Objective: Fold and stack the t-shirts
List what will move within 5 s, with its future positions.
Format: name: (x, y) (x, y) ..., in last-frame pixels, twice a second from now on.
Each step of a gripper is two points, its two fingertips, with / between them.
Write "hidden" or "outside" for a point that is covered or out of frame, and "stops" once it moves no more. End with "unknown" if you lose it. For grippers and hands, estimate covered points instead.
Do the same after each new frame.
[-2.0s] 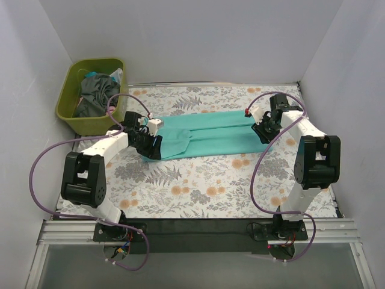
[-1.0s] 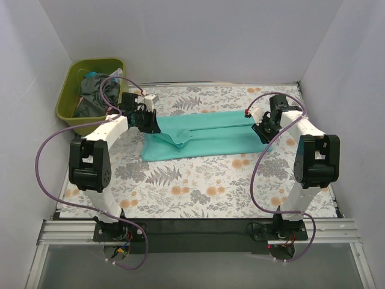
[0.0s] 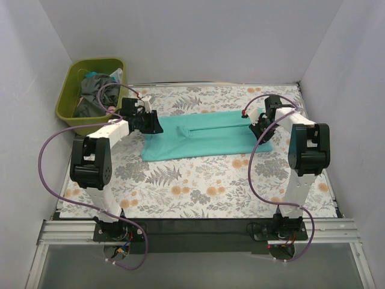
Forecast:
teal t-shirt: (206, 135) (202, 147) (202, 146) (203, 147) (203, 149) (203, 152) (204, 153) (205, 154) (208, 153) (209, 151) (204, 141)
robot's left gripper: (159, 130)/(163, 131) (154, 143)/(159, 143) (157, 146)/(161, 146) (157, 145)/(160, 145) (157, 143)/(161, 144) (165, 145)/(168, 145) (169, 149)/(173, 151) (185, 144)/(189, 148) (165, 146)/(169, 147) (163, 136)/(167, 136) (171, 107)/(176, 109)
robot's right gripper: (259, 144)/(260, 142) (251, 177)/(251, 176) (250, 149)/(250, 148) (251, 155)/(251, 154) (246, 185)/(246, 183) (246, 184)/(247, 181) (251, 169)/(253, 166) (253, 179)/(254, 178) (251, 162)/(253, 160) (252, 165)/(253, 163) (230, 175)/(231, 173)

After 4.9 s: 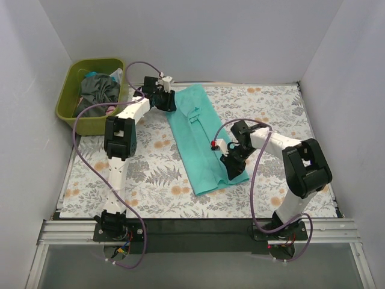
teal t-shirt: (204, 141) (204, 141) (203, 140) (202, 138) (201, 137) (201, 137) (201, 136) (200, 134) (200, 131) (200, 127) (200, 125)
robot's left gripper: (170, 108)/(176, 109) (174, 122)/(179, 123) (181, 126)/(185, 127) (179, 125)/(185, 128) (175, 175)/(177, 185) (184, 179)/(184, 189) (186, 182)/(186, 186) (183, 187)/(183, 190) (180, 157)/(180, 159) (178, 139)/(178, 140) (178, 129)/(178, 130)
robot's right gripper: (230, 179)/(230, 177) (230, 162)/(231, 161) (222, 177)/(223, 175) (223, 165)/(226, 155) (230, 186)/(230, 175) (229, 189)/(227, 179) (226, 186)/(225, 181) (226, 187)/(226, 186) (225, 166)/(225, 165) (222, 140)/(222, 138) (220, 129)/(220, 128)

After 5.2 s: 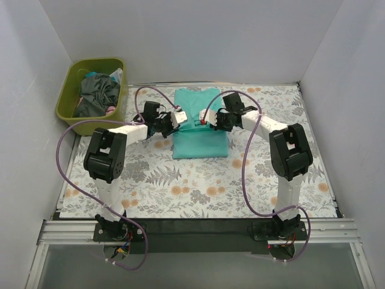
teal t-shirt: (200, 124) (200, 124) (200, 124) (200, 128) (200, 137) (200, 137) (200, 137) (202, 135) (203, 134) (203, 133) (202, 131)
robot's left gripper: (178, 128)/(179, 130) (169, 113)/(174, 119) (182, 134)/(185, 135) (183, 152)/(185, 151) (175, 152)/(179, 153) (172, 137)/(178, 140) (172, 139)/(177, 141) (176, 136)/(177, 136) (175, 131)/(180, 133) (175, 140)/(177, 141) (177, 135)/(178, 135)
robot's right gripper: (219, 128)/(219, 125) (223, 112)/(225, 106) (210, 134)/(212, 132) (210, 156)/(212, 156) (216, 159)/(218, 156) (222, 140)/(229, 135) (223, 137)/(225, 135) (224, 131)/(225, 130) stops

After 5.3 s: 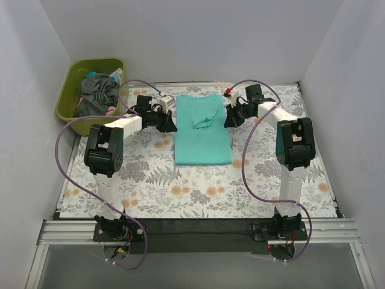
teal t-shirt: (202, 130) (201, 128) (201, 128) (201, 128) (201, 128) (201, 128) (201, 128) (201, 129) (198, 143) (194, 154) (194, 151)
robot's left gripper: (176, 129)/(177, 130) (172, 127)/(178, 131) (173, 136)/(177, 145) (174, 158)/(175, 169) (176, 153)/(177, 162) (177, 155)/(178, 163) (179, 153)/(179, 164) (178, 161)/(178, 163) (178, 173)/(178, 175) (175, 179)/(175, 181) (170, 137)/(171, 138)
robot's right gripper: (224, 126)/(225, 126) (223, 129)/(228, 125) (217, 127)/(220, 123) (225, 161)/(227, 153) (226, 166)/(226, 159) (225, 163)/(225, 155) (228, 165)/(227, 157) (228, 162)/(228, 161) (227, 174)/(227, 172) (227, 174)/(227, 173) (222, 144)/(222, 143)

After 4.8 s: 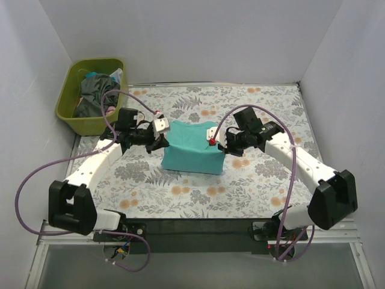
teal t-shirt: (193, 148) (195, 156) (198, 165) (197, 172) (195, 178) (194, 179) (194, 179) (194, 179) (194, 176) stops
robot's left gripper: (169, 144)/(170, 146) (172, 129)/(172, 130) (172, 141)/(173, 142) (172, 160)/(174, 164) (184, 151)/(186, 160) (192, 159)/(193, 169) (194, 166)/(194, 172) (194, 168)/(194, 170) (195, 154)/(195, 155) (193, 157)/(193, 159) (193, 152)/(193, 154)
robot's right gripper: (223, 153)/(223, 152) (217, 132)/(217, 131) (217, 140)/(217, 139) (221, 166)/(221, 158) (207, 139)/(208, 135) (195, 149)/(197, 146) (193, 157)/(194, 156) (193, 159)/(194, 158) (193, 160)/(193, 159) (195, 151)/(196, 150) (195, 158)/(196, 157)

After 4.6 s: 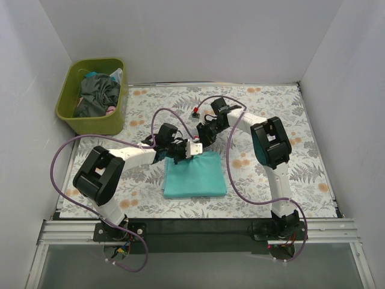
teal t-shirt: (194, 175) (194, 174) (192, 172) (192, 169) (192, 169) (192, 169) (192, 169) (192, 165) (192, 162) stops
robot's left gripper: (193, 157)/(193, 158) (193, 148)/(193, 150) (192, 147)/(192, 149) (188, 140)/(190, 146) (172, 128)/(177, 133) (174, 145)/(178, 148) (171, 146)/(175, 148) (172, 145)/(173, 146) (166, 141)/(167, 141) (165, 137)/(168, 138) (172, 127)/(175, 128)
robot's right gripper: (196, 150)/(197, 148) (195, 159)/(196, 158) (199, 156)/(199, 154) (217, 140)/(221, 136) (212, 140)/(217, 137) (211, 145)/(215, 143) (211, 152)/(213, 151) (212, 151)/(213, 151) (214, 147)/(214, 146) (213, 140)/(218, 137) (202, 131)/(204, 129)

